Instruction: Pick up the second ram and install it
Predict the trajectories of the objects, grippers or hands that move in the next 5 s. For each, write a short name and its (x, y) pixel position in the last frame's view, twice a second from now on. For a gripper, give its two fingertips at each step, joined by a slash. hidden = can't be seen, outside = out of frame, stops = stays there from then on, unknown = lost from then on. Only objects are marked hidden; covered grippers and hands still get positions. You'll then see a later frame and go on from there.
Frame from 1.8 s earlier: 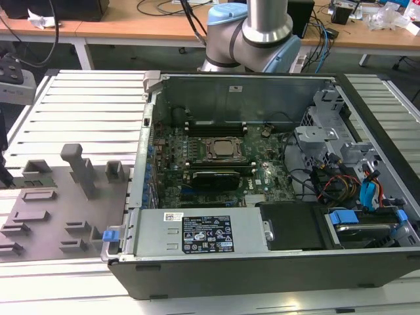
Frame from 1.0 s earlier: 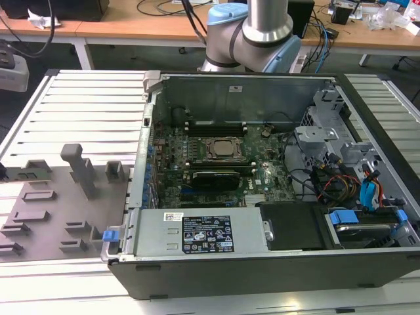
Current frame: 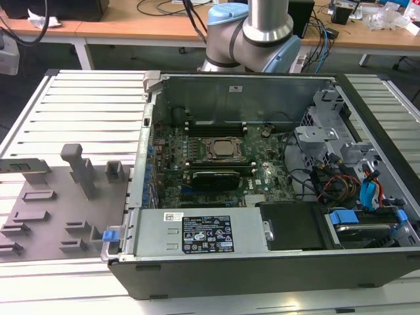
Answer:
green RAM stick: (0, 166) (0, 159) (0, 151) (0, 141) (0, 130) (0, 119) (0, 108) (0, 102) (0, 102) (1, 102) (7, 102)

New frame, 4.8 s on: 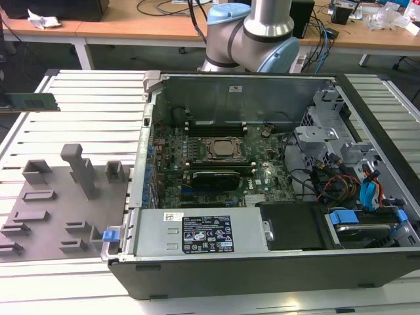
green RAM stick: (1, 102) (14, 103) (28, 103) (41, 103) (51, 103) (61, 103) (73, 103) (86, 103) (100, 103) (116, 103) (129, 103)
gripper: outside outside (0, 128)/outside (17, 127)/(16, 129) (29, 127)/(28, 129) (40, 127)/(39, 129) (52, 126)/(51, 128) (64, 126)/(63, 128) (81, 125)/(81, 127) (93, 125)/(93, 127) (107, 121)/(107, 123)

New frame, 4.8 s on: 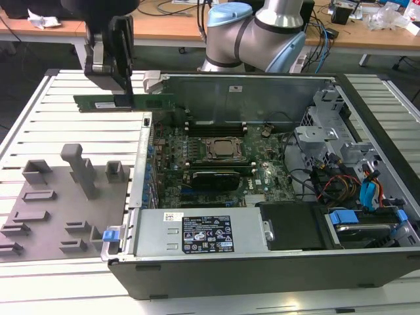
green RAM stick: (125, 103) (135, 103) (146, 103) (156, 104) (168, 104) (181, 105) (192, 106) (203, 107) (212, 109) (220, 111) (228, 112)
gripper: (104, 124)/(104, 126) (116, 122)/(115, 124) (128, 122)/(127, 124) (139, 122)/(139, 124) (151, 122)/(151, 124) (165, 122)/(165, 124) (177, 123)/(177, 124) (187, 123)/(187, 125) (196, 124)/(196, 126) (207, 126)/(207, 128) (215, 127)/(215, 129)

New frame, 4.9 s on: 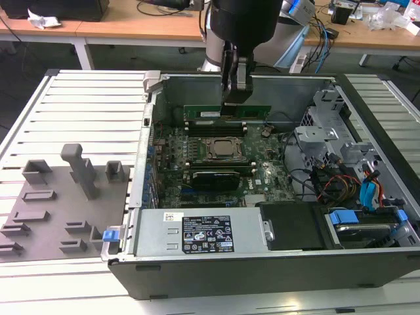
green RAM stick: (227, 112) (232, 113) (238, 113) (242, 114) (243, 117) (244, 120) (244, 123) (244, 125) (244, 128) (244, 130) (244, 132)
gripper: (213, 127)/(213, 129) (221, 128)/(221, 130) (227, 127)/(227, 128) (232, 128)/(232, 130) (235, 131)/(235, 133) (235, 134)/(235, 136) (234, 137)/(235, 139) (234, 140)/(235, 141) (234, 142)/(235, 143) (234, 144)/(235, 146) (235, 147)/(235, 149)

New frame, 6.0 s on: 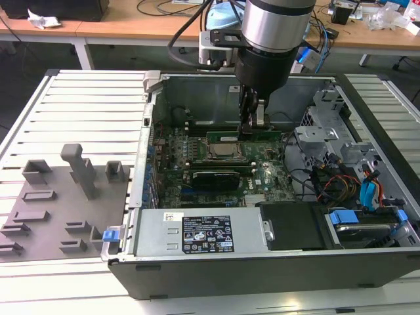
green RAM stick: (244, 137) (244, 137) (243, 139) (242, 142) (242, 143) (241, 143) stops
gripper: (235, 151)/(235, 152) (235, 151)/(235, 152) (235, 149)/(235, 150) (234, 152)/(234, 153) (233, 156)/(234, 157) (233, 157)/(233, 159) (233, 158)/(233, 160) (233, 160)/(233, 162) (233, 162)/(233, 163) (233, 162)/(233, 164) (232, 159)/(232, 161)

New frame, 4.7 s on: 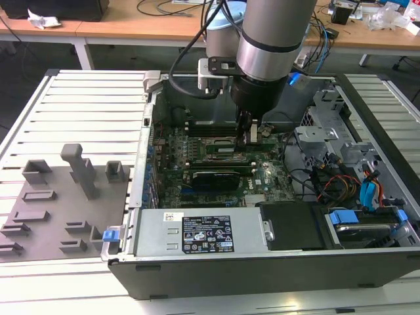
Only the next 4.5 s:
green RAM stick: (240, 148) (239, 144) (233, 146) (228, 149) (227, 151) (226, 154) (225, 157) (224, 158) stops
gripper: (232, 162)/(233, 164) (231, 156)/(231, 158) (224, 159)/(224, 160) (220, 162)/(220, 163) (219, 165)/(219, 166) (219, 168)/(219, 170) (218, 171)/(218, 172) (217, 172)/(217, 173) stops

